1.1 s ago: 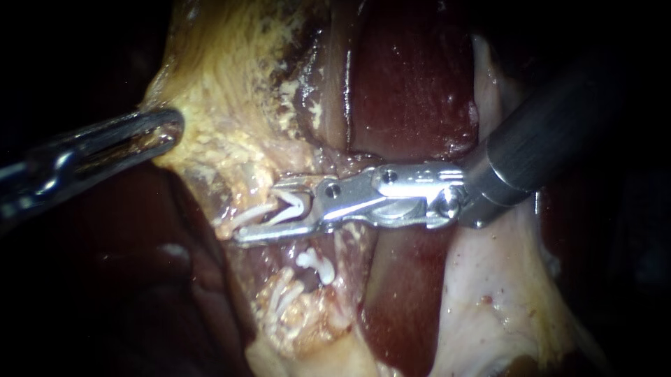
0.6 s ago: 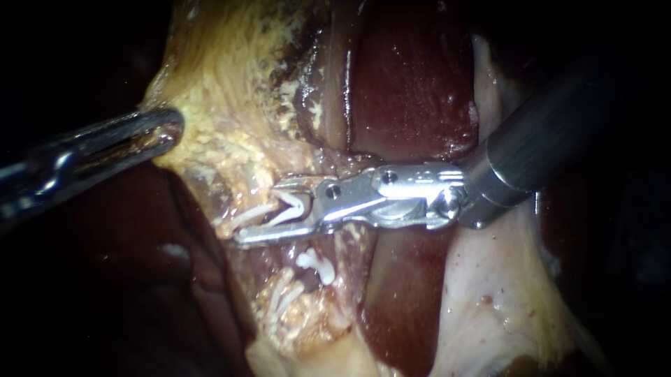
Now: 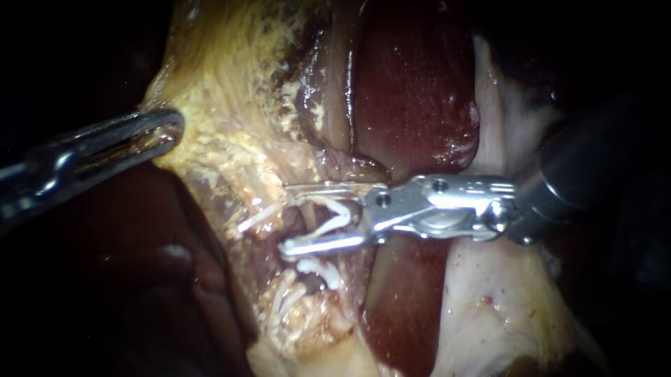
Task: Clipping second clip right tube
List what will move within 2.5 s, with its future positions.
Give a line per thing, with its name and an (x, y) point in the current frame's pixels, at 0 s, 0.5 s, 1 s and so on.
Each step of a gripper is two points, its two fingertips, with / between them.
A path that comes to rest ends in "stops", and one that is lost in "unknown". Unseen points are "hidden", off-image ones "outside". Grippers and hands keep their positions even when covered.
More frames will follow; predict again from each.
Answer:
white surgical clip: (323, 216) (389, 217) (365, 233) (340, 250) (329, 253) (321, 253)
right gripper: (280, 191)/(282, 250) (347, 193)/(350, 249) (325, 212)/(329, 265) (302, 231)/(307, 282) (293, 241)/(295, 278) (286, 249)/(286, 269)

